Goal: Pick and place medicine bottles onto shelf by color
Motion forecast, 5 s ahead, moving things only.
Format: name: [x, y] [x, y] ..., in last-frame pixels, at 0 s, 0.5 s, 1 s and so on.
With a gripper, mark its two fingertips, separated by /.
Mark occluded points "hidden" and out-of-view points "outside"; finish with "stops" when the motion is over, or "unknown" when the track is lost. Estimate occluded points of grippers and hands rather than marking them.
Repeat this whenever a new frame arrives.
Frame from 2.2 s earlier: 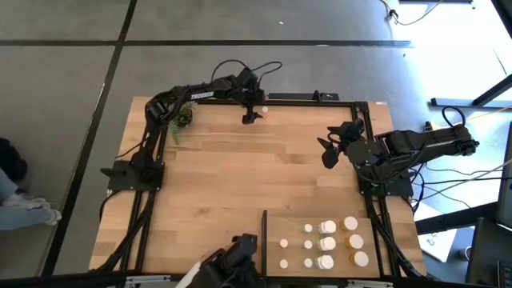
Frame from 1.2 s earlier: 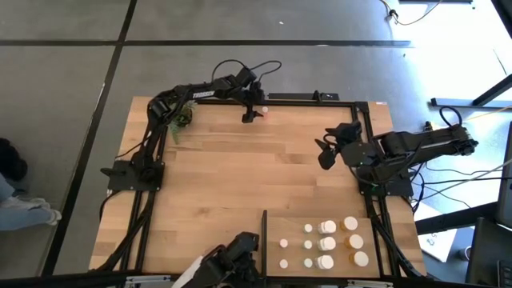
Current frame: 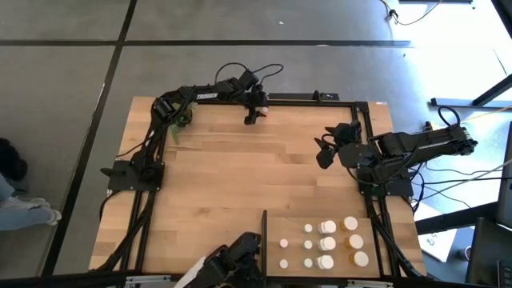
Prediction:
small white-capped pink bottle: [265, 112] [265, 112] [260, 106] [261, 118] [270, 151] [279, 182] [283, 196] [278, 180] [274, 160] [277, 159] [281, 166]
robot's left gripper: [268, 108]/[266, 116] [266, 109]/[266, 114] [262, 103]/[261, 108] [263, 111]/[262, 117] [274, 159]/[272, 164] [284, 189]/[282, 196] [289, 201]/[287, 208] [282, 170]/[281, 177] [278, 146]/[277, 152] [279, 160]/[278, 166] [288, 168]/[287, 173]
robot's right gripper: [314, 138]/[325, 129] [314, 138]/[325, 129] [314, 141]/[324, 131] [313, 145]/[322, 134] [312, 158]/[318, 145] [312, 164]/[316, 151] stops

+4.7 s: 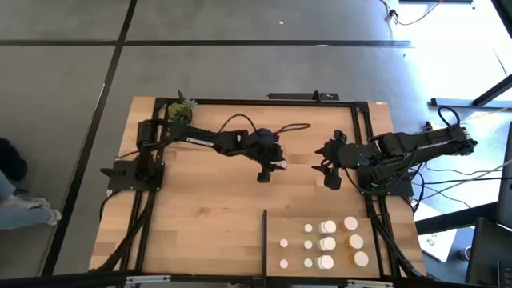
robot's left gripper: [286, 163]/[284, 168] [286, 170]/[285, 175] [285, 169]/[284, 174] [284, 168]/[284, 173] [284, 167]/[284, 175] [285, 165]/[284, 174] [274, 155]/[274, 166] [260, 150]/[259, 161] [256, 152]/[255, 164] [255, 153]/[253, 164] [252, 154]/[251, 165]
robot's right gripper: [312, 167]/[315, 153] [311, 168]/[314, 154] [311, 168]/[314, 154] [311, 168]/[314, 154] [311, 168]/[314, 154] [311, 168]/[314, 154] [311, 168]/[314, 154] [311, 168]/[314, 154] [306, 173]/[308, 159] [290, 178]/[290, 165] [285, 174]/[286, 163]

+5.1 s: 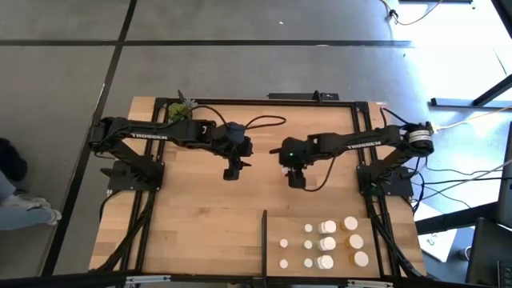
small white-capped pink bottle: [285, 171] [285, 171] hidden hidden hidden hidden hidden hidden hidden hidden [282, 226]
robot's left gripper: [252, 154]/[251, 165] [252, 154]/[251, 165] [252, 154]/[251, 165] [252, 154]/[251, 165] [249, 154]/[248, 165] [250, 163]/[248, 174] [250, 169]/[248, 180] [250, 171]/[248, 183] [249, 184]/[244, 195] stops
robot's right gripper: [285, 176]/[285, 165] [283, 178]/[283, 167] [283, 175]/[283, 170] [282, 184]/[282, 179] [278, 202]/[277, 196] [281, 221]/[280, 214] [280, 231]/[278, 224] stops

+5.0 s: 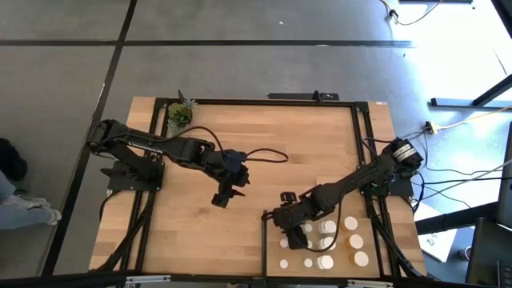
robot's left gripper: [249, 184]/[244, 195] [248, 184]/[244, 195] [241, 179]/[237, 191] [221, 169]/[219, 178] [189, 161]/[189, 161] [170, 151]/[170, 152] [160, 151]/[160, 151] [165, 155]/[165, 155] [180, 164]/[180, 164] [197, 175]/[197, 175] [200, 172]/[200, 173]
robot's right gripper: [282, 232]/[280, 220] [285, 232]/[283, 220] [295, 234]/[291, 221] [302, 209]/[301, 204] [307, 187]/[307, 186] [327, 169]/[327, 169] [346, 168]/[346, 168] [357, 168]/[357, 168] [344, 176]/[344, 176] [328, 188]/[328, 188] [328, 193]/[328, 192]

